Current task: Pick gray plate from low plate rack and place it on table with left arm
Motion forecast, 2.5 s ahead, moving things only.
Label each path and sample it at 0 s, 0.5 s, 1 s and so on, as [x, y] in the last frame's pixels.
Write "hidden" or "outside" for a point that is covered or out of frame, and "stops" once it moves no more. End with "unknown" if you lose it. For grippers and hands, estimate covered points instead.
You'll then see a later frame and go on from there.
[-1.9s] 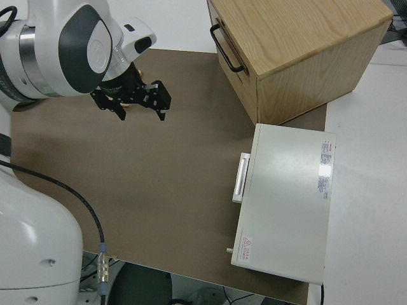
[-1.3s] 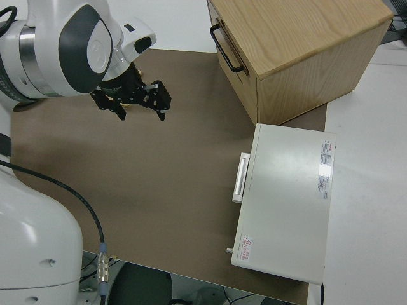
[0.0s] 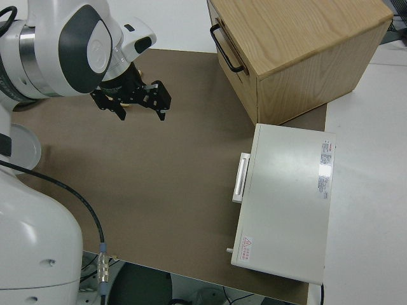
gray plate: [18, 149] [24, 153] [30, 156] [34, 159] stops

